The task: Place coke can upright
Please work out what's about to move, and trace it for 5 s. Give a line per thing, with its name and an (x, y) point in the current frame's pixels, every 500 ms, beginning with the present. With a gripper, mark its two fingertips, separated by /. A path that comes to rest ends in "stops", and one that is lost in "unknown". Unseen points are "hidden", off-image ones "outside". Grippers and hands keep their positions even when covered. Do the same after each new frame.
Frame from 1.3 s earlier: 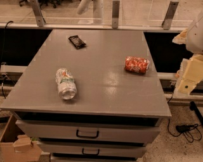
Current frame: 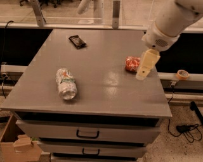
red coke can: (137, 65) (137, 65) (137, 65) (138, 65) (137, 62) (132, 55) (122, 43) (119, 42) (121, 43) (120, 44) (121, 48)
robot gripper: (139, 78)/(143, 40) (127, 75)/(133, 46) (123, 75)/(129, 51) (125, 73)/(130, 56) (123, 67)/(127, 54) (119, 58)/(122, 47) (111, 45)/(112, 35) (110, 42)/(109, 32) (114, 41)/(112, 32) (113, 43)/(111, 33) (115, 46)/(113, 36)

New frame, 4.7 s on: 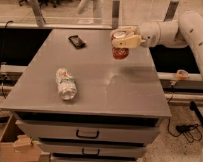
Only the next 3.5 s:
red coke can: (120, 45) (121, 49) (121, 55) (121, 59) (122, 62) stops
robot gripper: (113, 43)/(111, 34) (115, 47)/(113, 38) (116, 53)/(114, 43) (116, 57)/(114, 48) (117, 60)/(115, 51) (121, 64)/(118, 48) (133, 69)/(126, 41) (154, 46)/(154, 13)

